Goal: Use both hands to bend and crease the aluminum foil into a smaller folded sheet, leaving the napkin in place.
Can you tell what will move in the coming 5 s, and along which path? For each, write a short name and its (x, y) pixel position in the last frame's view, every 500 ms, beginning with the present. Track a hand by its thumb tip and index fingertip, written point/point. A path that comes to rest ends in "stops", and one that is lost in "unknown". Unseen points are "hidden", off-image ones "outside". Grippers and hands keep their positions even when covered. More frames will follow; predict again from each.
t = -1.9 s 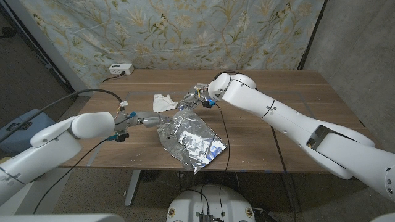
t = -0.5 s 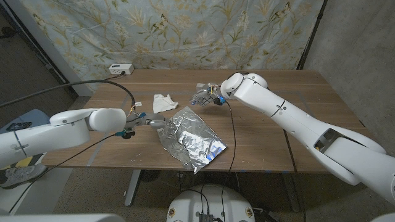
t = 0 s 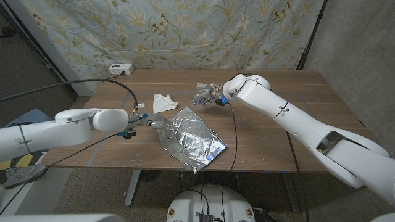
right hand: (194, 104)/(192, 101) (194, 102)/(191, 97) (189, 103)/(186, 99) (185, 105)/(183, 102) (182, 106)/(182, 104) (181, 108)/(181, 106) (182, 110)/(180, 109) (182, 112)/(180, 110) (182, 114)/(181, 112) (184, 116)/(184, 113) (188, 118)/(186, 115)

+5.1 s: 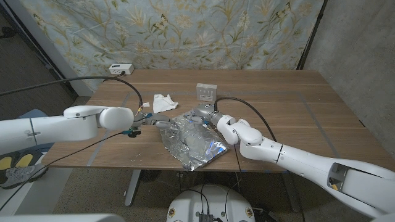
right hand: (188, 119)/(186, 116) (188, 119)/(186, 116) (188, 118)/(187, 115) (188, 113)/(188, 112) (190, 108)/(189, 107) (191, 107)/(189, 107) (191, 109)/(190, 109) (191, 113)/(192, 112) (192, 118)/(195, 115) (190, 123)/(196, 119) (190, 125)/(196, 121)

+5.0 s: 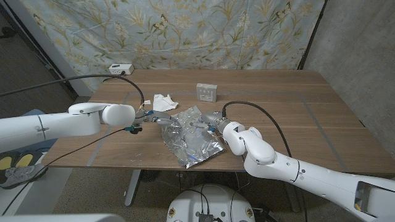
right hand: (190, 125)/(196, 121) (190, 126)/(197, 123) (191, 123)/(198, 120) (192, 120)/(198, 117) (195, 117)/(201, 115) (200, 115)/(205, 114) (205, 118)/(210, 118) (210, 121)/(214, 122) (215, 124)/(218, 126) (217, 128)/(220, 130) (218, 130)/(221, 132)

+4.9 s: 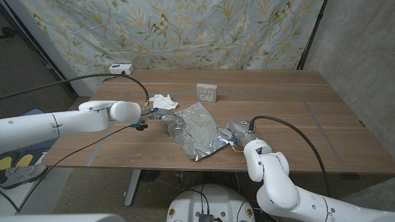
right hand: (218, 129)/(221, 132) (217, 131)/(220, 134) (217, 134)/(220, 136) (217, 135)/(214, 131) (218, 134)/(214, 130) (220, 129)/(222, 131) (220, 125)/(223, 127) (220, 120)/(223, 121) (220, 113)/(225, 114) (222, 108)/(228, 107) (222, 105)/(228, 105)

